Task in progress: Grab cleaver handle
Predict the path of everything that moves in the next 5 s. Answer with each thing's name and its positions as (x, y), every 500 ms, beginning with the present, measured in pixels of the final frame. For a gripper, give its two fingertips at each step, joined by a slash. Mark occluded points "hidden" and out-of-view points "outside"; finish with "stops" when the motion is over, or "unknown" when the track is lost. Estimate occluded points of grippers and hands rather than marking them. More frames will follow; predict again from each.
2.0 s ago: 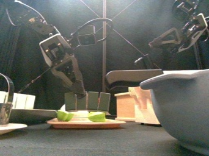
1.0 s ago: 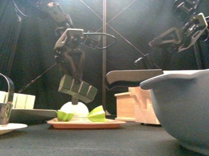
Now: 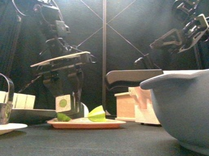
dark green segmented toy cucumber: (68, 105) (68, 113) (68, 113) (73, 115) stops
left gripper: (78, 106)/(60, 105) (82, 102)/(62, 104) (86, 102)/(61, 105) (88, 107)/(63, 110) (76, 87)/(57, 92) (78, 56)/(68, 69) (63, 41)/(66, 57) (72, 30)/(73, 49) (81, 18)/(81, 41) (88, 14)/(87, 35) (91, 18)/(89, 34)
right gripper: (150, 46)/(152, 48) (150, 45)/(152, 48) (150, 45)/(152, 48) (150, 45)/(152, 48) (151, 43)/(153, 46) (151, 41)/(153, 43) (153, 34)/(155, 36) (153, 31)/(155, 33) (153, 28)/(155, 30) stops

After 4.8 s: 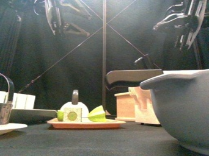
black-handled cleaver: (157, 79) (157, 79) (157, 79) (157, 79) (157, 79) (157, 79) (157, 79) (157, 79) (156, 80) (155, 82) (154, 83)
left gripper: (90, 18)/(89, 35) (92, 19)/(90, 34) (81, 36)/(77, 45) (74, 37)/(73, 50) (75, 21)/(83, 51) (93, 30)/(100, 68) (109, 47)/(111, 82) (125, 63)/(122, 96) (131, 78)/(126, 101) (130, 92)/(125, 102) (128, 95)/(124, 103)
right gripper: (154, 28)/(156, 30) (153, 27)/(155, 29) (153, 27)/(155, 29) (156, 32)/(158, 34) (163, 45)/(166, 47) (172, 56)/(175, 58) (172, 57)/(175, 59) (173, 58)/(176, 60) stops

